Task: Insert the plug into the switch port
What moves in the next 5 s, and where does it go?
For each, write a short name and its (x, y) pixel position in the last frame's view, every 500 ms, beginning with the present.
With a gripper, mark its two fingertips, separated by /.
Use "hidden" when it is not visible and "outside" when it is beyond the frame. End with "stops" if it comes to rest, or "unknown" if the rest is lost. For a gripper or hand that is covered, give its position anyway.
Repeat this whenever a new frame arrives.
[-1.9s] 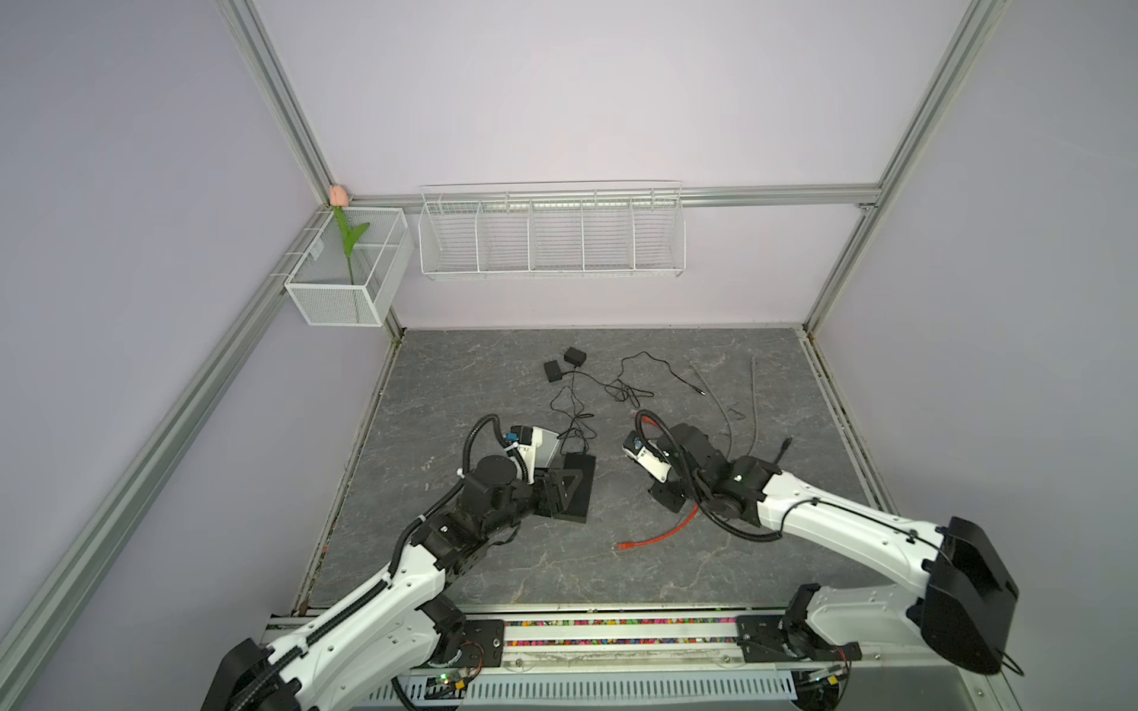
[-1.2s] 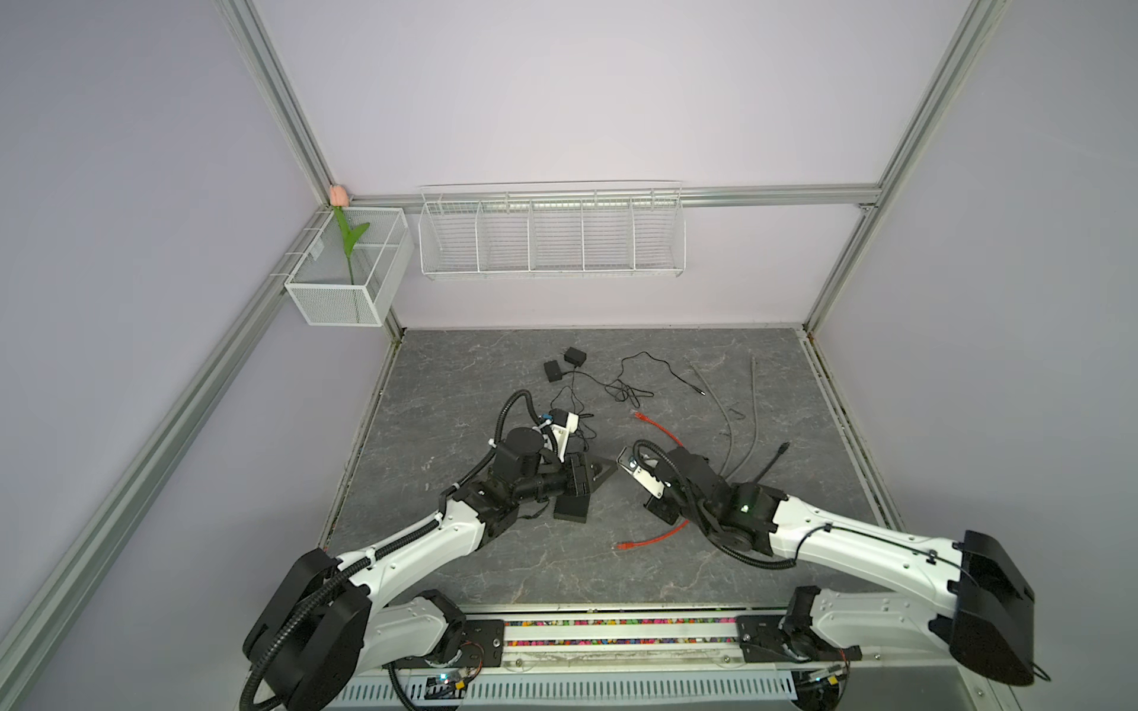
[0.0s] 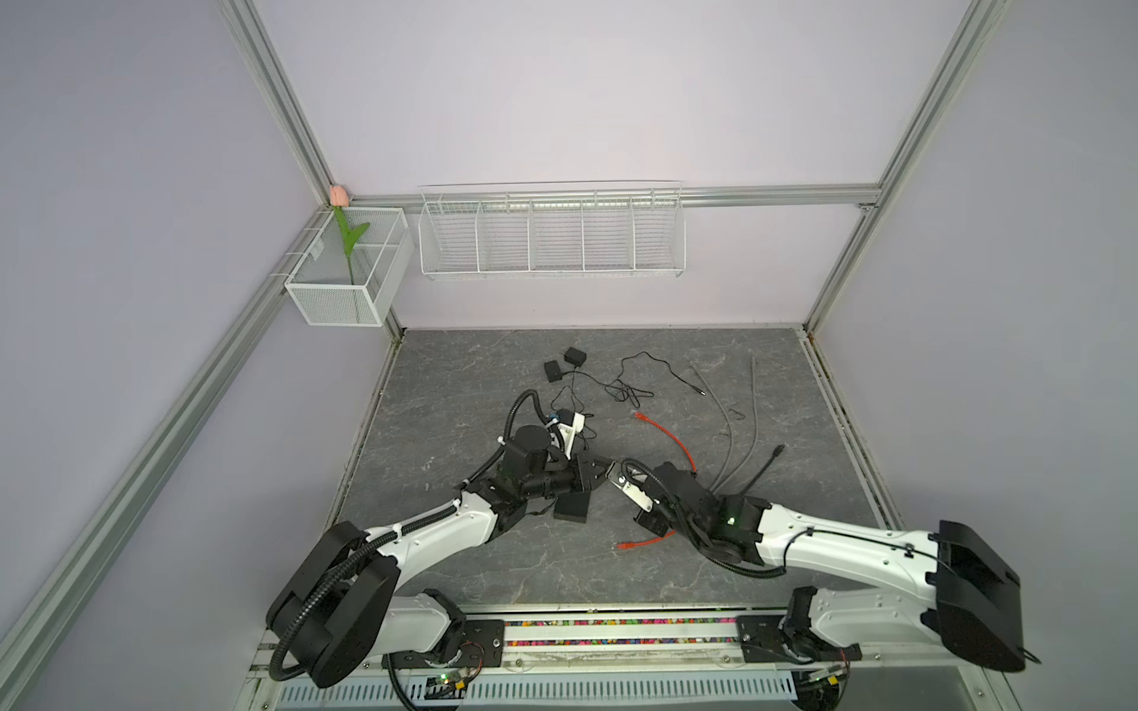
robot's left gripper: (612, 467)/(617, 466) (614, 466)/(615, 466) (614, 465)/(615, 465) (613, 464)/(614, 464) (612, 465)/(613, 465) (612, 465)/(613, 465) (611, 465)/(613, 464) (564, 451)/(583, 447) (535, 494)/(557, 487) (545, 499)/(562, 494) (549, 498)/(564, 494)
robot's right gripper: (634, 486)/(635, 485) (634, 485)/(634, 484) (631, 489)/(644, 470) (640, 481)/(652, 463) (628, 484)/(636, 469) (625, 485)/(629, 478) (627, 482)/(628, 481) (631, 484)/(632, 482) (620, 509)/(621, 508) (611, 523)/(612, 522) (610, 526)/(610, 525)

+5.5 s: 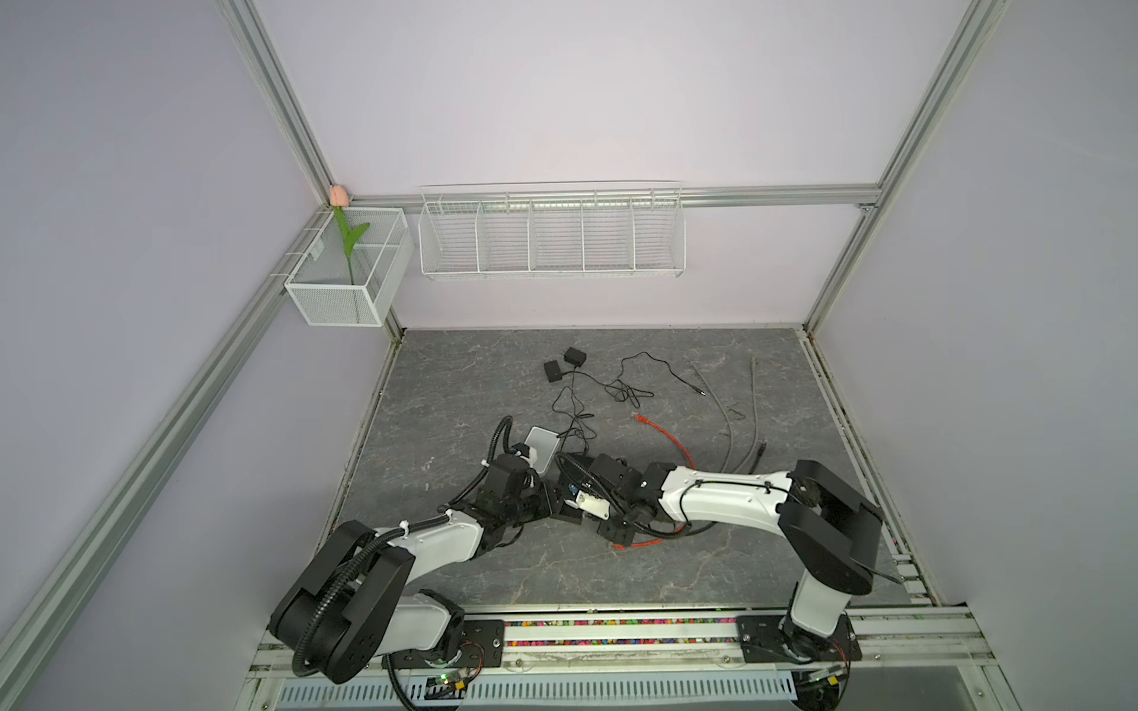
robot's right gripper: (607, 523)/(607, 523) (603, 523)/(603, 522) (602, 523)/(602, 522) (601, 524)/(601, 523) (599, 525)/(599, 524) (595, 526)/(595, 526) (588, 527)/(588, 527) (585, 528)/(585, 527) (584, 529)/(586, 525) (598, 473)/(613, 459) (689, 463)/(719, 461)

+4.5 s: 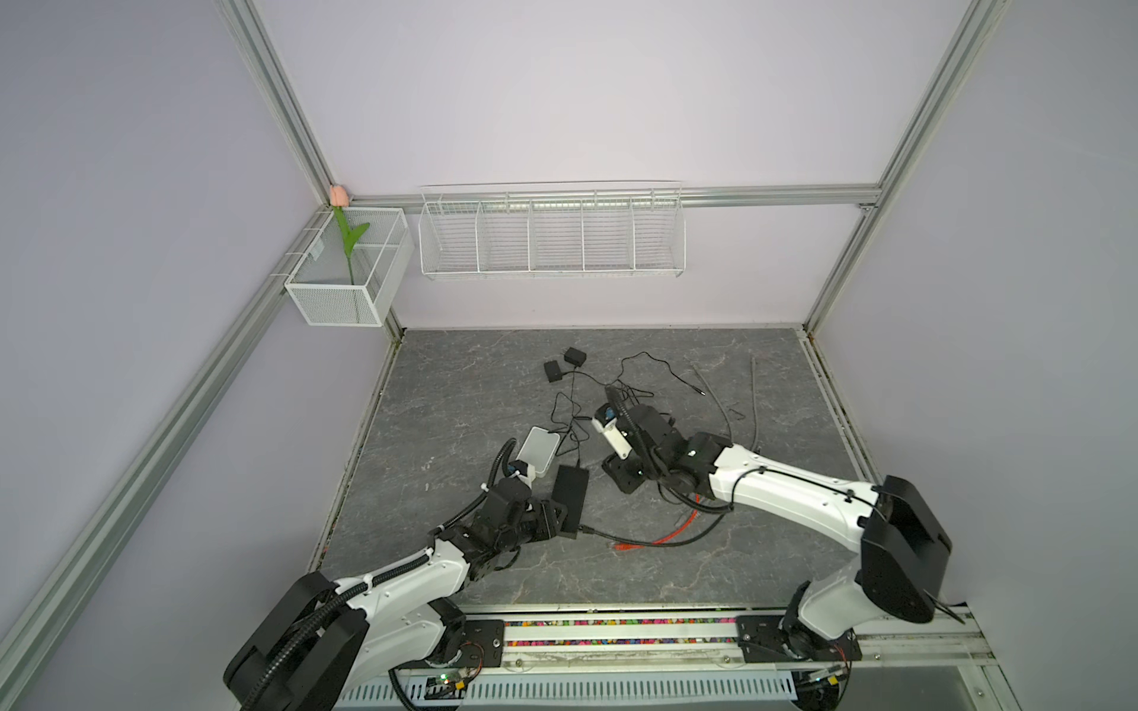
red ethernet cable: (676, 485) (676, 485) (675, 485) (674, 484) (686, 471) (707, 449) (715, 451) (715, 466) stops
robot's left gripper: (546, 514)/(565, 510) (545, 506)/(565, 503) (548, 506)/(568, 503) (549, 505)/(568, 503) (554, 495)/(572, 495) (561, 489)/(577, 490) (559, 488)/(575, 489) (552, 490)/(569, 490) (543, 491)/(560, 488) stops
robot's right gripper: (605, 467)/(622, 453) (690, 464)/(721, 463) (690, 479)/(710, 479) (693, 473)/(694, 473) (692, 423)/(693, 423) (720, 422)/(721, 422) (746, 443)/(749, 444) (706, 450)/(726, 449) (632, 497)/(643, 484) (649, 511)/(659, 498) (658, 514)/(666, 505)

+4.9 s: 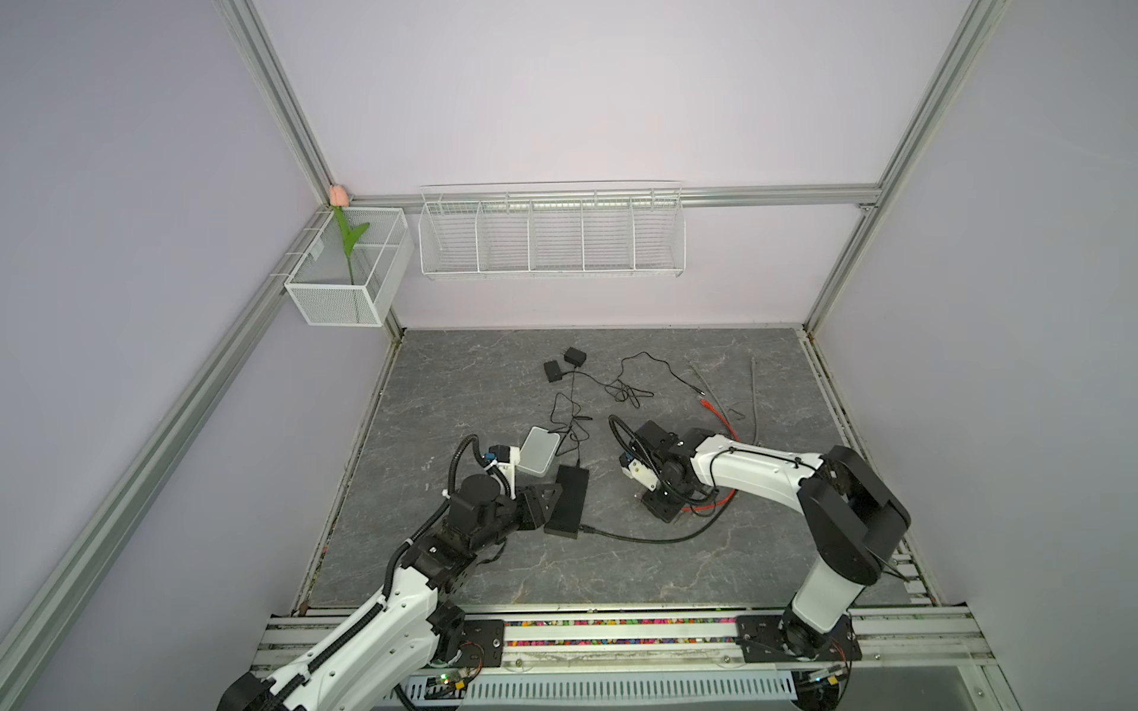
red ethernet cable: (717, 469) (731, 482) (702, 482) (689, 485) (675, 490) (672, 491) stops
robot's left gripper: (543, 491)/(560, 488) (543, 491)/(560, 489) (566, 481)/(581, 479) (595, 471)/(610, 472) (601, 467)/(613, 468) (607, 466)/(610, 466) (610, 467)/(612, 468) (610, 470)/(611, 472) stops
robot's right gripper: (657, 514)/(666, 503) (662, 503)/(662, 502) (643, 476)/(643, 475) (624, 486)/(625, 486) (617, 491)/(617, 490) (616, 493)/(618, 490) (623, 500)/(630, 484) (620, 510)/(624, 497) (620, 510)/(622, 500) (618, 502)/(620, 493) (616, 504)/(617, 502)

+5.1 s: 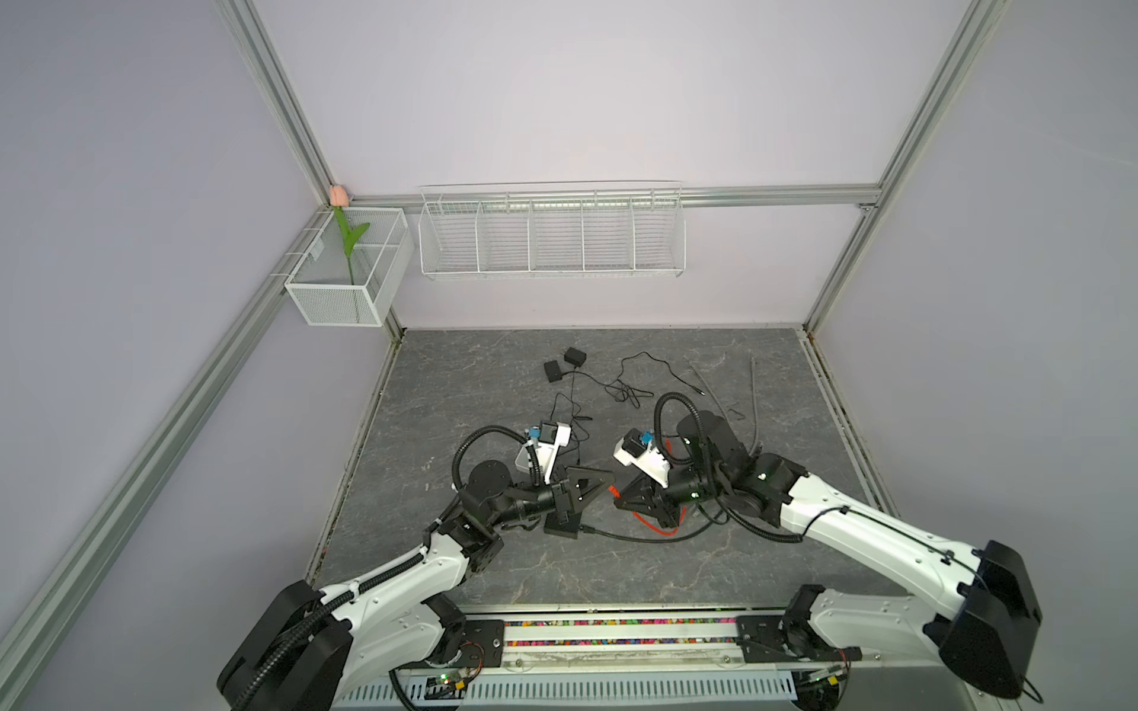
robot's left gripper: (611, 476)/(612, 478) (588, 464)/(602, 474) (545, 474)/(561, 471) (541, 481)/(558, 478) (547, 493)/(562, 490) (551, 493)/(565, 490) (555, 491)/(567, 488) (559, 487)/(570, 484) (559, 486)/(570, 484) (557, 487)/(568, 485) (545, 479)/(561, 476)
robot's right gripper: (616, 504)/(617, 502) (626, 483)/(626, 482) (640, 497)/(640, 496) (620, 512)/(620, 510) (611, 512)/(611, 511) (609, 512)/(609, 510) (610, 507)/(611, 506) (611, 507)/(611, 505) (609, 500)/(610, 499) (611, 501)/(611, 500) (609, 491)/(609, 490)

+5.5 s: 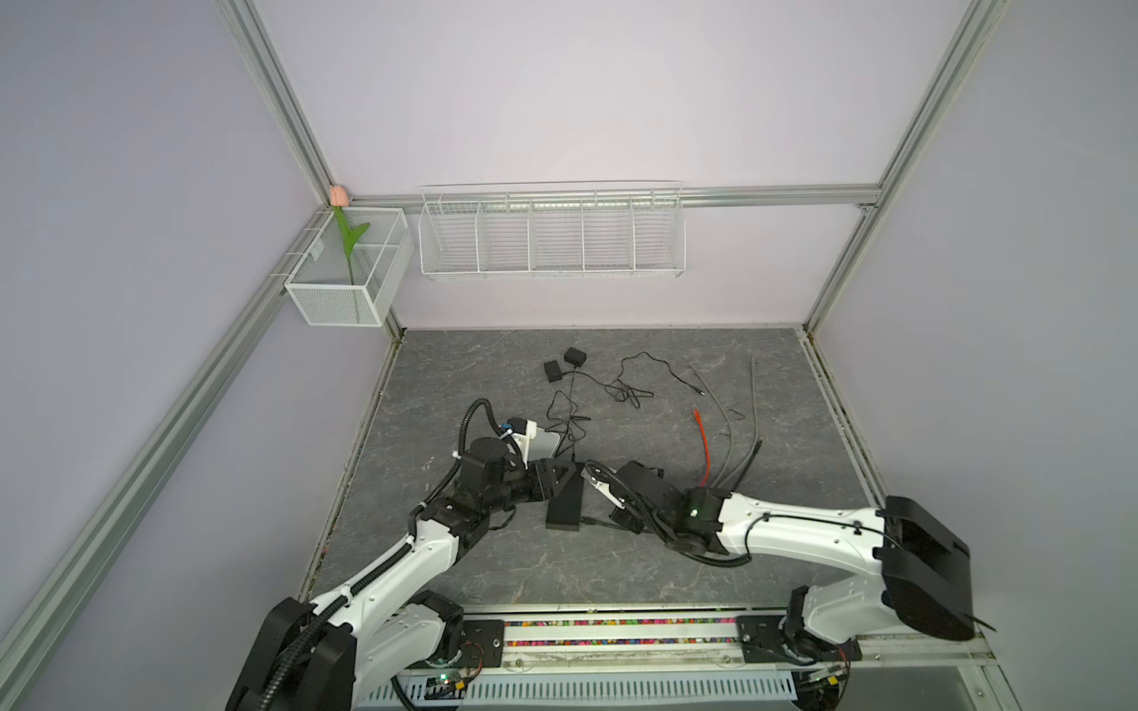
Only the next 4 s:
robot's left gripper: (560, 470)/(574, 468) (580, 468)/(591, 467) stops

